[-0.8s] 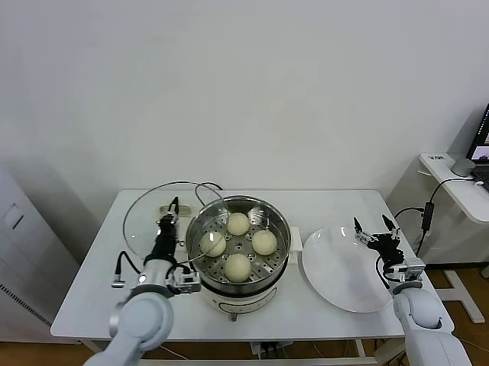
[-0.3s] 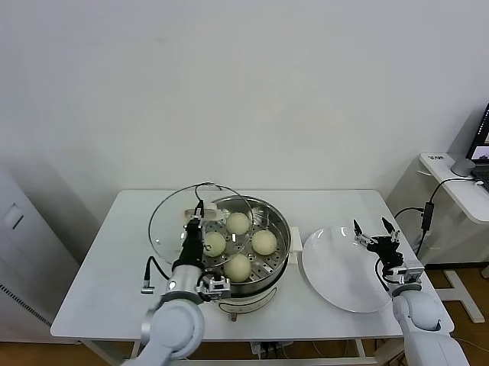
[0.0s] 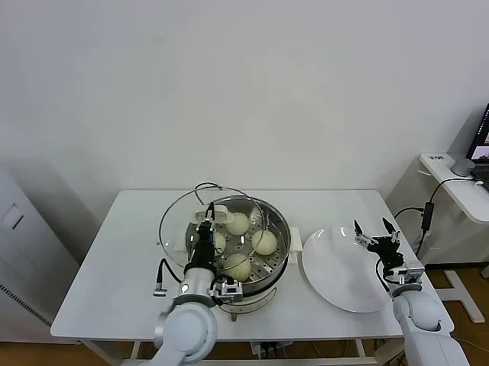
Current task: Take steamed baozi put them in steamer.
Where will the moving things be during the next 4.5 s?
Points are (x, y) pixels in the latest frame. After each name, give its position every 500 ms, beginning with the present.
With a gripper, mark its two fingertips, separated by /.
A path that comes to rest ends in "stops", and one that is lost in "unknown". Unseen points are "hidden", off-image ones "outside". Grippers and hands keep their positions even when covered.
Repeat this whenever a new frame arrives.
glass lid with white handle: (212, 229) (226, 233) (235, 236) stops
robot's left gripper: (220, 205)/(221, 207) (235, 209)/(236, 210) (245, 212)/(245, 214) (248, 215)/(248, 217) (247, 218)/(247, 219) (241, 215)/(244, 229) (231, 199)/(256, 226) (162, 186)/(196, 197) (132, 205)/(162, 208) (131, 225)/(159, 226)
robot's right gripper: (389, 224)/(362, 225) (389, 226)/(362, 227) (389, 227)/(362, 228) (389, 227)/(362, 228) (388, 228)/(362, 229) (388, 228)/(361, 229) (385, 226)/(359, 227) (383, 228)/(357, 227) (384, 231)/(358, 231) (382, 236)/(356, 235)

